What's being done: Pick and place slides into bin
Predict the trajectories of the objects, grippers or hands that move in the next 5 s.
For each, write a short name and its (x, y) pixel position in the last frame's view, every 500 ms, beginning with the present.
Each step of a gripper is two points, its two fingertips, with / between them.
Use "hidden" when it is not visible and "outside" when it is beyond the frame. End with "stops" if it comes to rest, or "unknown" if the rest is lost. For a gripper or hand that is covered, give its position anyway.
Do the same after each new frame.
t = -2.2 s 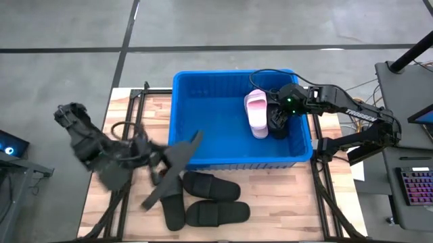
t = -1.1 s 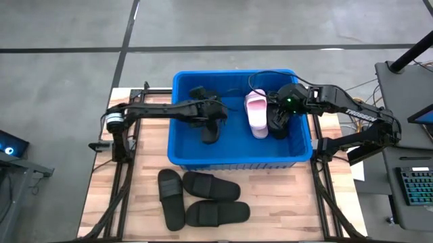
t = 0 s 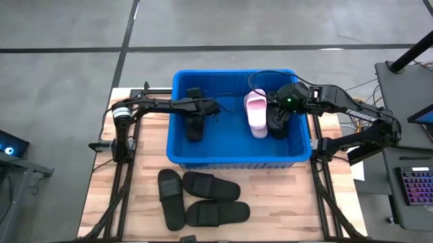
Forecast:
black slide sandal: (172, 199) (172, 199) (172, 199) (172, 199) (172, 199) (172, 199) (169, 200) (166, 201) (158, 219) (194, 163) (204, 113)
robot's left gripper: (195, 103)/(195, 103) (193, 102)/(195, 109) (193, 99)/(196, 114) (199, 128)/(204, 139) (175, 181)/(178, 198) (161, 187)/(168, 204) (161, 184)/(168, 199) (161, 189)/(162, 190) (166, 203)/(166, 203) (197, 141)/(197, 141) (197, 98)/(197, 98)

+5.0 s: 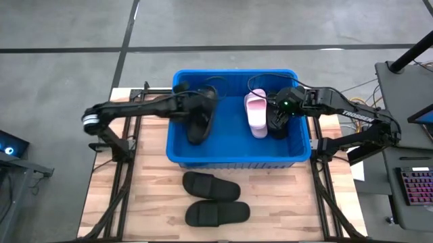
black slide sandal: (204, 113) (197, 113) (192, 113) (192, 115) (194, 122) stops
robot's left gripper: (197, 98)/(197, 98) (190, 95)/(190, 95) (184, 97)/(184, 97) (184, 99)/(185, 102) (183, 97)/(188, 109) (181, 95)/(184, 110) (184, 95)/(188, 111) (194, 135)/(200, 150) (201, 174)/(214, 184) (219, 201)/(235, 204) (205, 211)/(223, 210)

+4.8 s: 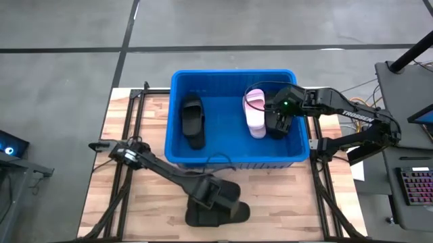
black slide sandal: (217, 213) (217, 213) (216, 213) (212, 214) (207, 216) (207, 198) (212, 152) (218, 105) (218, 110) (218, 114) (219, 117)
robot's left gripper: (209, 206)/(226, 207) (203, 211)/(221, 209) (197, 210)/(215, 209) (187, 218)/(204, 219) (190, 218)/(198, 219) (195, 214)/(195, 214) (219, 164)/(219, 164) (210, 89)/(210, 89) (214, 99)/(214, 99) (212, 104)/(212, 104) (213, 101)/(215, 107)

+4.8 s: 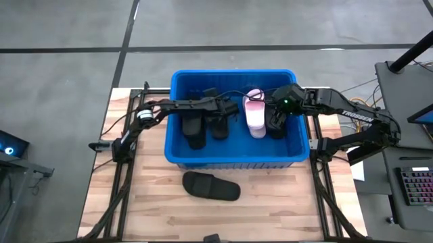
black slide sandal: (210, 186) (210, 186) (210, 186) (210, 186) (210, 186) (210, 186) (209, 188) (207, 194) (199, 197) (208, 151) (219, 104)
robot's left gripper: (213, 102)/(213, 104) (216, 100)/(218, 111) (221, 99)/(225, 114) (223, 131)/(230, 146) (212, 177)/(226, 186) (201, 186)/(216, 192) (189, 185)/(204, 188) (193, 188)/(195, 189) (192, 192)/(192, 192) (207, 132)/(207, 132) (208, 91)/(208, 91)

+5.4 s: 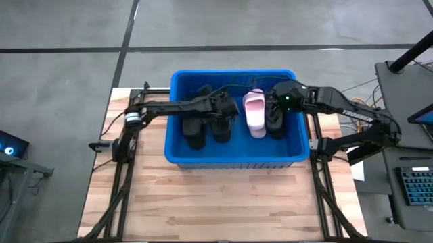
robot's left gripper: (213, 100)/(213, 100) (209, 98)/(209, 98) (210, 100)/(214, 106) (212, 101)/(219, 113) (229, 88)/(234, 98) (213, 95)/(213, 96) (173, 124)/(173, 124) (160, 133)/(160, 133) (162, 133)/(162, 133) stops
robot's right gripper: (266, 103)/(273, 97) (266, 98)/(273, 91) (268, 99)/(274, 92) (268, 100)/(274, 92) (268, 100)/(274, 92) (268, 99)/(274, 92) (253, 99)/(258, 91) (245, 100)/(249, 92) (241, 120)/(241, 110) (275, 122)/(275, 122) (285, 127)/(285, 127)

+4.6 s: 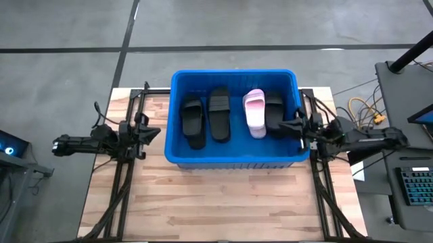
robot's left gripper: (163, 131)/(163, 131) (163, 130)/(163, 130) (170, 140)/(170, 140) stops

